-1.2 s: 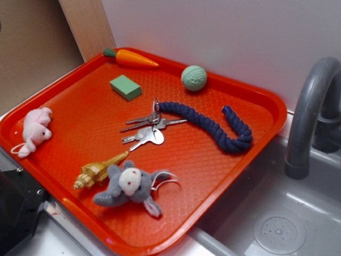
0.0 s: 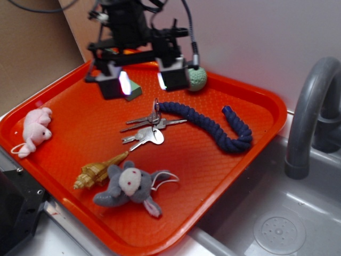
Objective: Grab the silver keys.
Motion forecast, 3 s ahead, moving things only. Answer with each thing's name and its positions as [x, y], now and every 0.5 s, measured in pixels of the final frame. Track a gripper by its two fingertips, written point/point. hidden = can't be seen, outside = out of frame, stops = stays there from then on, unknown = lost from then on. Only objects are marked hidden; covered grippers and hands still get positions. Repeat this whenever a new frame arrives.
silver keys: [149, 128] [149, 128] [149, 128] [149, 128] [149, 129] [153, 122] [150, 84]
robot's right gripper: [125, 96]/[172, 88] [148, 94]/[188, 85] [126, 103]/[167, 100] [129, 118]/[169, 115] [142, 128]/[168, 129] [150, 105]/[161, 105] [136, 66]/[145, 67]

